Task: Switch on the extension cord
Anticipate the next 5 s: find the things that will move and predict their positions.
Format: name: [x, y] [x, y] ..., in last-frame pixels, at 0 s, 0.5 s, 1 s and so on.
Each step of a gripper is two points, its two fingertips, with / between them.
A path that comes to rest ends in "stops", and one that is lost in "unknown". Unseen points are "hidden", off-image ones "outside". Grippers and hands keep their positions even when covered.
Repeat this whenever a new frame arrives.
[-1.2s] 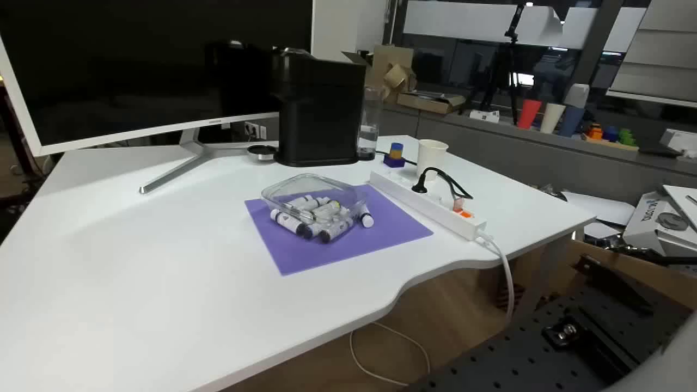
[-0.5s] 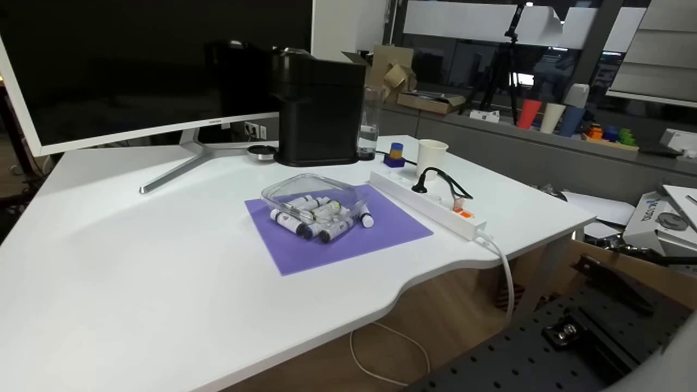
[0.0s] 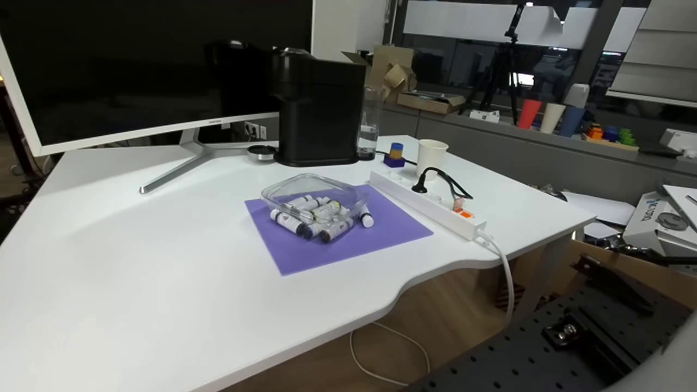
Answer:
black two-finger gripper: outside [508, 49]/[534, 53] [504, 118]/[529, 117] [502, 165]/[527, 160] [497, 179]/[521, 171] [488, 189]/[508, 180] [473, 203]/[483, 199] [464, 212]/[469, 211] stops

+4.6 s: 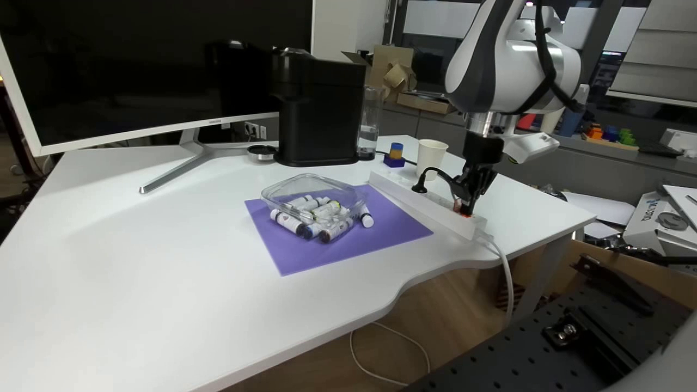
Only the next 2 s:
black two-finger gripper: [463, 216]/[467, 215] [463, 216]/[467, 215] [459, 199]/[464, 198] [459, 158]/[471, 155] [464, 144]/[491, 138]

